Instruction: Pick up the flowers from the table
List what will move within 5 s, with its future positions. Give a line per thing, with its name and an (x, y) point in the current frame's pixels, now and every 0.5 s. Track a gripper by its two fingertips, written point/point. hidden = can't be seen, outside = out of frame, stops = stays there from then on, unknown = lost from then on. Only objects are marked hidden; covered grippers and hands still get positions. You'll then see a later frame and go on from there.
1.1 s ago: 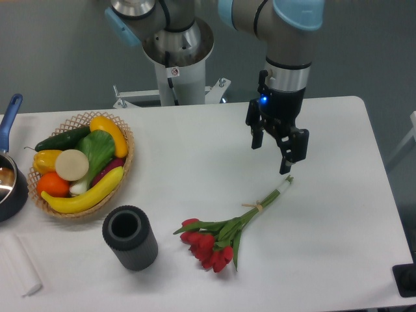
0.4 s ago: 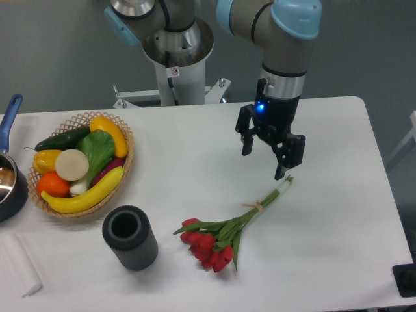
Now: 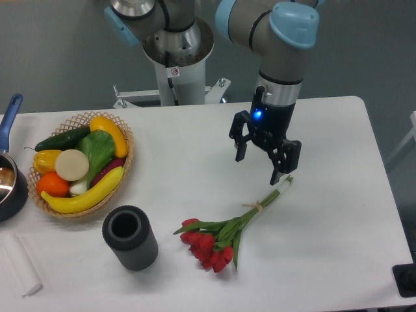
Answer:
gripper: (273, 179)/(243, 157) (255, 192)/(221, 172) (255, 205)/(223, 186) (261, 216)/(233, 195) (259, 221)/(232, 199) (257, 227)/(232, 205) (256, 227)/(230, 205) (255, 231)/(230, 208) (248, 227)/(232, 213) (243, 223)/(236, 217) (244, 221)/(239, 217)

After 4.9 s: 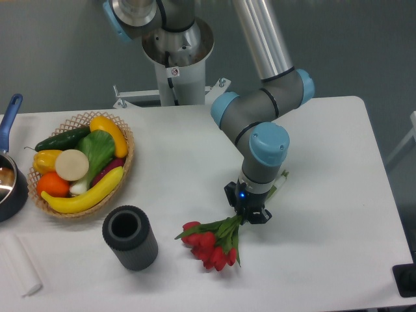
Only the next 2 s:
red tulip bouquet: (226, 231) (225, 228) (214, 219) (207, 189) (213, 174)
gripper: (243, 222)/(238, 218) (247, 219)/(242, 215) (234, 213)/(228, 209) (217, 198)/(210, 194) (223, 190)/(216, 185)

